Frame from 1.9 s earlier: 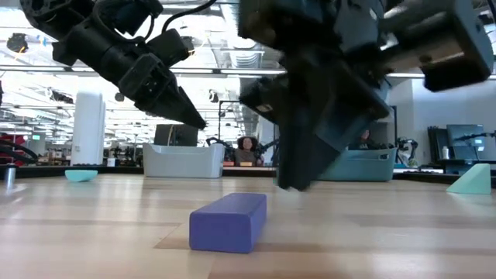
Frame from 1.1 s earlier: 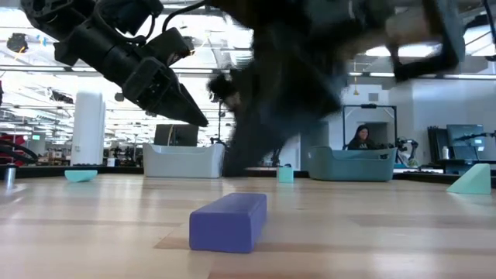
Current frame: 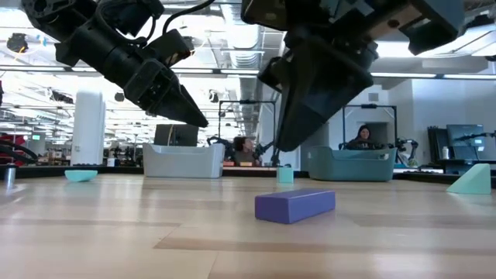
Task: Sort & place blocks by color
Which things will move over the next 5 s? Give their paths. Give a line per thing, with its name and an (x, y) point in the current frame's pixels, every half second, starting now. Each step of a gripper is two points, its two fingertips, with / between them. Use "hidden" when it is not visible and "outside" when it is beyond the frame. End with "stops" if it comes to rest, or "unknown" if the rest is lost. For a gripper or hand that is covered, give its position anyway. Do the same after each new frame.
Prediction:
purple rectangular block: (295, 205) (295, 205) (291, 200) (270, 188) (274, 169) (308, 140) (320, 113) (310, 115) (307, 108) (304, 111) (298, 105)
robot's left gripper: (207, 125)/(207, 125) (207, 125)/(207, 125) (208, 124)/(208, 124) (216, 116)/(218, 115) (229, 149)/(233, 147) (261, 118)/(268, 111) (295, 109)/(298, 91) (302, 111)/(305, 96) (302, 111)/(304, 103) (297, 112)/(298, 111) (294, 101)/(295, 100)
robot's right gripper: (283, 149)/(279, 149) (322, 178)/(286, 172) (320, 214)/(299, 206) (292, 192)/(290, 186) (284, 178)/(287, 171) (324, 150)/(327, 145) (327, 116)/(330, 111) (318, 121)/(320, 114) (316, 113)/(318, 105) (309, 113)/(322, 106) (320, 152)/(329, 153)

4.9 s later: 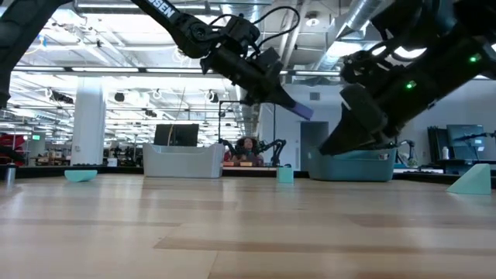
purple rectangular block: (297, 108) (302, 92) (311, 108) (313, 118) (310, 121) (312, 121) (319, 127) hidden hidden hidden hidden
robot's left gripper: (292, 106)/(293, 105) (297, 90)/(298, 90) (305, 108)/(306, 107) (310, 115)/(311, 115) (307, 119)/(308, 119) (310, 118)/(311, 117) (313, 119)/(315, 118) (317, 136)/(322, 133) (297, 118)/(302, 116) (240, 114)/(244, 112) (210, 103)/(212, 99)
robot's right gripper: (318, 151)/(328, 151) (321, 152)/(328, 152) (318, 147)/(325, 148) (319, 148)/(325, 149) (321, 145)/(328, 147) (360, 139)/(368, 142) (371, 128)/(379, 132) (378, 132)/(387, 135) (383, 131)/(391, 134) (317, 117)/(325, 119) (276, 132)/(281, 135)

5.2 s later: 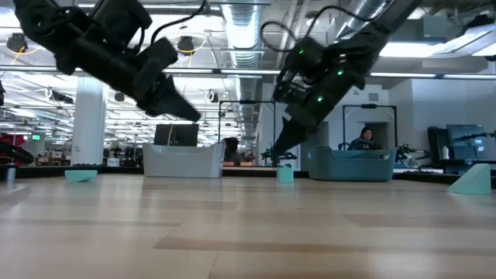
mint green cube block: (285, 175) (266, 156) (246, 136) (228, 116) (218, 99) (217, 90) (218, 90) (210, 89) (170, 85) (129, 81) hidden
robot's left gripper: (199, 119)/(201, 116) (191, 127)/(194, 126) (191, 127)/(194, 127) (203, 100)/(200, 104) (216, 85)/(202, 94) (225, 90)/(216, 102) (223, 90)/(215, 98) (221, 94)/(215, 100) (215, 104)/(214, 110) (166, 87)/(160, 89) outside
robot's right gripper: (271, 154)/(275, 153) (285, 179)/(288, 177) (277, 174)/(279, 174) (226, 109)/(224, 120) (219, 89)/(216, 103) (217, 81)/(213, 96) (219, 81)/(214, 97) (218, 81)/(213, 98) (226, 110)/(231, 124) (239, 88)/(249, 101) (179, 100)/(196, 111)

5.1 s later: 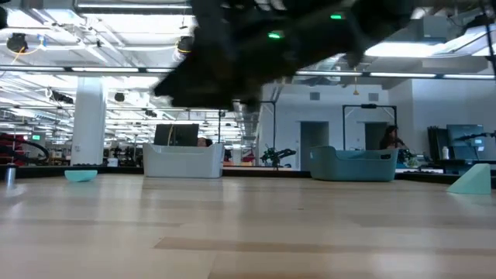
mint green half-round block: (81, 175) (81, 175) (81, 175) (81, 175) (81, 175) (81, 175) (81, 175) (81, 175) (77, 174) (64, 174) (53, 176)
robot's left gripper: outside outside outside outside outside (61, 59)/(45, 57) (113, 125)/(108, 125) (110, 138)/(121, 139) (84, 164)/(99, 170) (75, 174)/(86, 182) (68, 179)/(72, 183)
robot's right gripper: (159, 95)/(176, 106) (90, 115)/(114, 122) (78, 143)/(103, 144) (88, 163)/(111, 163) (111, 129)/(134, 128) (191, 110)/(203, 111) (254, 28)/(261, 44) outside/(280, 11) outside/(287, 18) outside/(291, 17) outside/(293, 19)

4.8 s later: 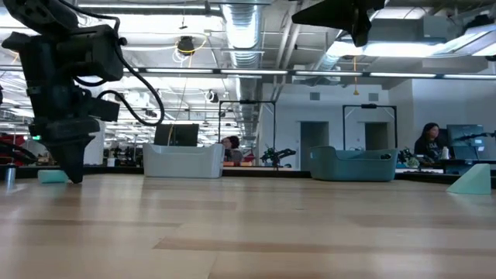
mint green half-round block: (54, 176) (50, 176) (43, 176) (40, 176) (42, 176) hidden hidden hidden hidden hidden hidden
robot's left gripper: (66, 179)/(72, 184) (79, 164)/(84, 168) (47, 164)/(54, 173) (31, 173)/(33, 183) (37, 177)/(33, 186) (43, 180)/(41, 184) (76, 153)/(75, 154) (21, 95)/(15, 93) outside outside (152, 40)/(135, 30)
robot's right gripper: outside/(293, 19) outside/(293, 20) outside/(294, 16) outside/(293, 19) outside/(292, 19) outside/(293, 20) outside/(291, 22) (284, 1)/(291, 23) (283, 1)/(289, 24) (291, 13)/(297, 33) (416, 86)/(421, 93)

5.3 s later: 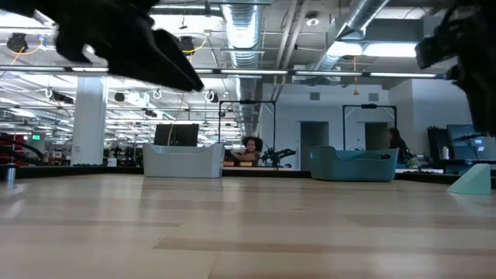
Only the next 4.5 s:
mint green triangular block: (474, 181) (474, 181) (406, 136) (339, 90) (281, 46) (261, 17) (258, 19) (258, 17) (258, 8) (259, 5)
robot's left gripper: (200, 83)/(191, 83) (229, 107)/(225, 113) (228, 114)/(226, 120) (233, 106)/(235, 107) (250, 47)/(254, 50) (255, 7)/(251, 27) (257, 3)/(257, 16) (258, 6)/(258, 26) outside/(257, 16) (256, 3)/(256, 14)
robot's right gripper: outside/(483, 129) (484, 171)/(469, 163) (481, 187)/(474, 182) (371, 156)/(370, 159) (272, 40)/(271, 54) outside/(250, 21) (249, 3)/(249, 26) outside/(248, 19) outside/(247, 14) outside/(247, 17)

